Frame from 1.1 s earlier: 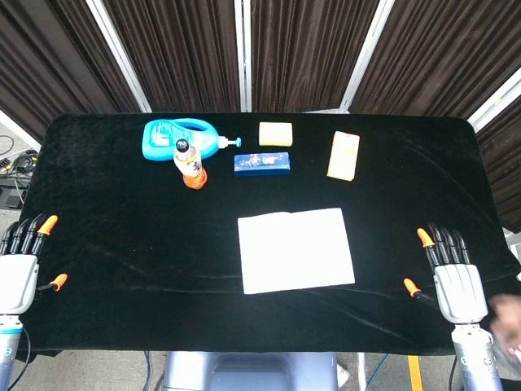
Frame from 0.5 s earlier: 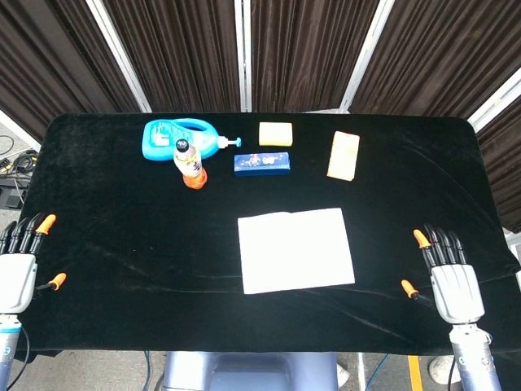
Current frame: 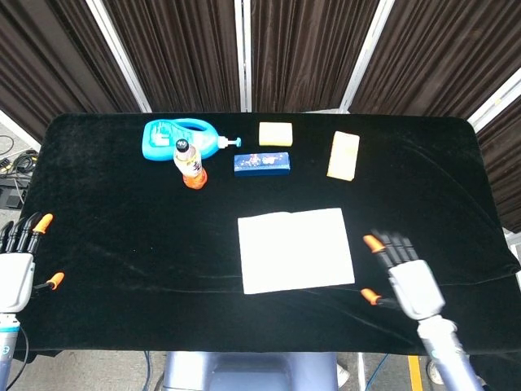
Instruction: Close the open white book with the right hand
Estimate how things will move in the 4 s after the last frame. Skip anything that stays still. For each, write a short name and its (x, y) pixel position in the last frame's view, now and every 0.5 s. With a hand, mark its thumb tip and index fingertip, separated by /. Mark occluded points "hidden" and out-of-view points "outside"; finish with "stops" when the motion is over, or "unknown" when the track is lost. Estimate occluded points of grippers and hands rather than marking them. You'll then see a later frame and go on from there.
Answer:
white book: (296, 251) (296, 251) (296, 251) (296, 251) (296, 250) (297, 244) (304, 229) (319, 219) (334, 222)
left robot hand: (63, 275)/(51, 215) (60, 273)/(47, 213) (55, 271)/(42, 212) (55, 270)/(40, 211) (55, 270)/(41, 211) (55, 270)/(41, 211) (56, 271)/(42, 212) (58, 272)/(45, 213) (61, 272)/(48, 213)
right robot hand: (362, 291)/(366, 237) (304, 319)/(295, 265) (287, 305)/(284, 253) (281, 297)/(280, 248) (276, 293)/(278, 246) (275, 282)/(279, 239) (286, 259)/(295, 222) (310, 246)/(330, 209) (339, 240)/(365, 204)

